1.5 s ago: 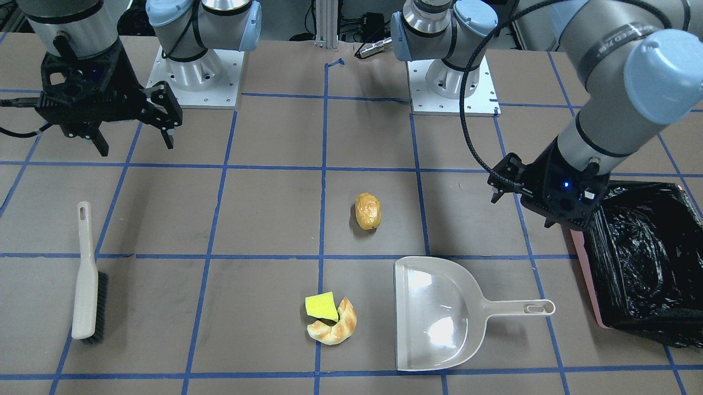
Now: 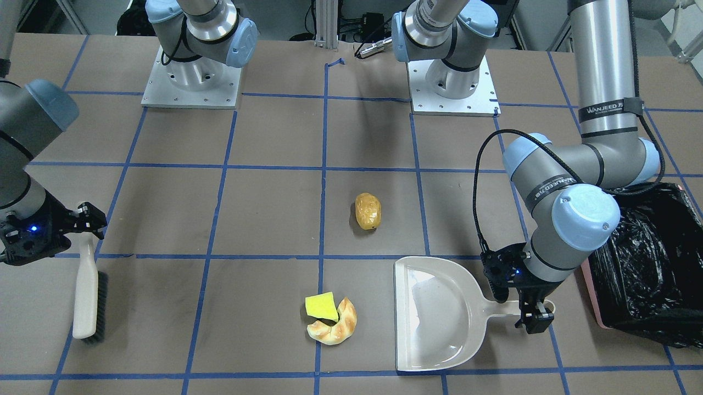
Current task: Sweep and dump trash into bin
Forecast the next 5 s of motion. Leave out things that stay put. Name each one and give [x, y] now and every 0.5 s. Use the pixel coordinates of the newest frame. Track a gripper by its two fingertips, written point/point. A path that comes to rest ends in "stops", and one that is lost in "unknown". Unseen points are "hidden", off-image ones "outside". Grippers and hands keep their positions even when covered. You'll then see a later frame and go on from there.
white hand brush: [88, 280] [88, 280] [96, 279] [101, 279] [104, 278] [103, 271] [102, 265] [141, 271] [188, 279] [234, 290] [277, 305]
robot's left gripper: [517, 325]/[502, 283] [506, 332]/[493, 290] [492, 330]/[481, 290] [486, 330]/[477, 295] [480, 317]/[479, 311] stops
robot's right gripper: [101, 237]/[55, 253] [108, 228]/[67, 243] [93, 230]/[84, 233] [97, 230]/[92, 231] [105, 229]/[89, 234] [112, 226]/[85, 234] [105, 224]/[93, 228] [105, 226]/[93, 228] [180, 232]/[169, 233] [249, 244]/[238, 245] [286, 254]/[275, 255]

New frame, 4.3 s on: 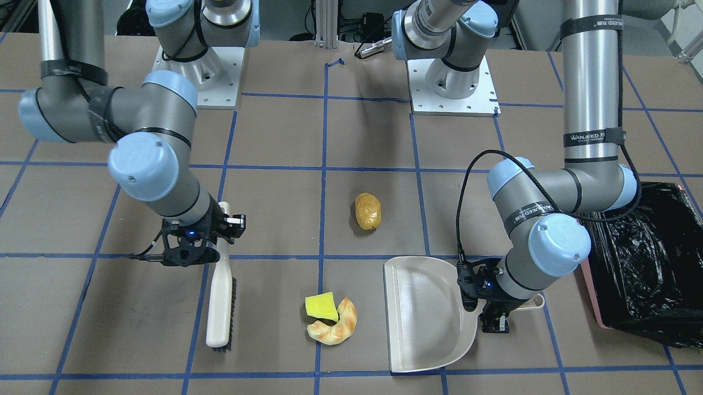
white hand brush: [221, 285] [264, 300] [306, 309] [348, 306] [389, 302] [370, 299] [330, 283] [324, 244] [326, 204] [332, 184] [350, 182]
white dustpan: [444, 312] [446, 312] [447, 312] [446, 312] [445, 312] [445, 311] [447, 307] [444, 279] [438, 247] [435, 232] [434, 231]
yellow sponge piece: [321, 306] [321, 306] [333, 307] [373, 309] [412, 311] [421, 311] [421, 307] [419, 280] [416, 249] [413, 234] [416, 235]
croissant: [334, 325] [334, 325] [345, 328] [380, 337] [416, 346] [423, 347] [424, 344] [420, 314] [415, 279] [412, 263] [412, 261]
robot's left gripper: [475, 316]/[474, 312] [476, 316]/[476, 312] [479, 316]/[478, 312] [477, 315]/[476, 311] [477, 314]/[476, 310] [477, 314]/[476, 309] [479, 311]/[478, 307] [482, 285]/[481, 281] [469, 250]/[468, 246] [463, 237]/[463, 233] [463, 236]/[463, 233]
robot's right gripper: [231, 240]/[219, 241] [277, 251]/[265, 252] [312, 262]/[300, 262] [362, 263]/[351, 262] [402, 256]/[391, 254] [395, 243]/[383, 242] [341, 230]/[328, 230] [310, 188]/[299, 189] [323, 155]/[313, 154] [338, 147]/[328, 147] [359, 145]/[349, 145]

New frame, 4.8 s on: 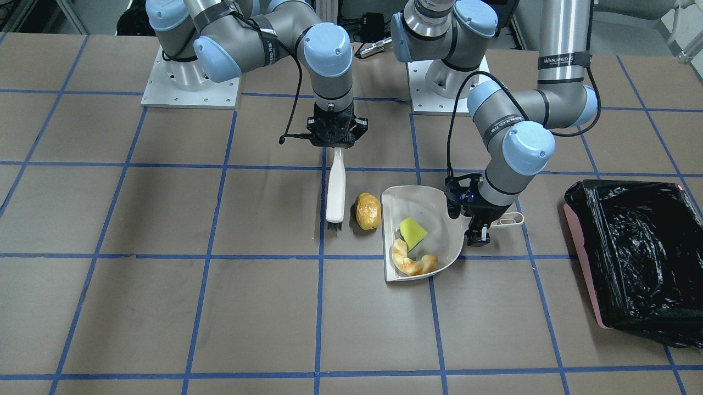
white hand brush: [336, 180] [365, 184] [394, 189] [373, 192] [315, 208] [222, 247] [128, 286] [102, 293] [90, 293] [82, 293] [83, 292]
white dustpan: [434, 230] [434, 231] [435, 231] [444, 238] [479, 244] [559, 244] [639, 244] [669, 227] [689, 206] [702, 195] [702, 203]
golden potato: [368, 212] [390, 215] [412, 219] [426, 226] [462, 230] [546, 225] [629, 220] [635, 225] [624, 232] [618, 235] [625, 229]
yellow sponge piece: [412, 233] [421, 238] [430, 242] [444, 250] [485, 255] [573, 253] [661, 251] hidden hidden hidden hidden
croissant: [412, 261] [412, 262] [413, 262] [424, 271] [467, 278] [562, 279] [657, 281] [679, 271] [686, 259] [691, 251] hidden
robot's left gripper: [463, 236]/[463, 233] [464, 237]/[463, 233] [465, 238]/[464, 234] [470, 240]/[469, 237] [497, 249]/[495, 245] [557, 249]/[554, 245] [660, 231]/[657, 227] outside outside outside outside
robot's right gripper: [346, 145]/[336, 145] [381, 152]/[371, 152] [414, 155]/[404, 154] [395, 159]/[385, 158] [334, 160]/[322, 159] [220, 196]/[207, 197] [143, 236]/[130, 236] [113, 253]/[101, 253] [103, 249]/[90, 249] stops

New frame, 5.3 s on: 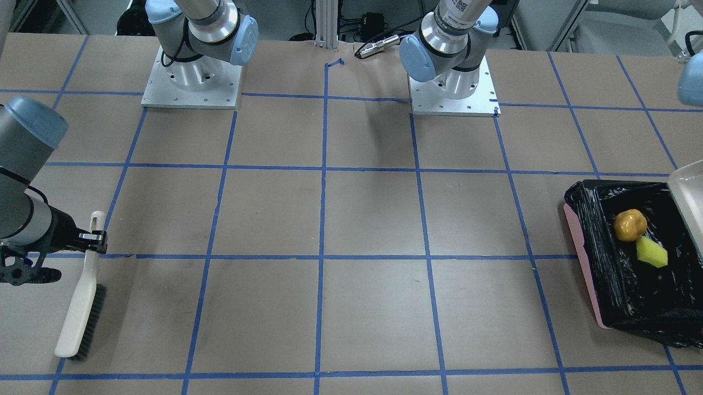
white dustpan: [702, 208] [665, 229] [589, 262] [523, 290] [496, 302] [468, 314] [462, 316] [456, 318] stops
robot's left gripper: outside outside [629, 273]/[627, 268] [548, 310]/[547, 306] [516, 323]/[515, 319] [502, 325]/[501, 320] [495, 327]/[493, 312] [491, 335]/[480, 292] [500, 297]/[471, 257] [521, 229]/[472, 200] [537, 173]/[480, 157]
robot's right gripper: [105, 250]/[93, 249] [109, 250]/[88, 249] [97, 249]/[67, 247] [72, 216]/[19, 209] [140, 191]/[77, 188] [157, 171]/[92, 170] [164, 153]/[102, 151] stops

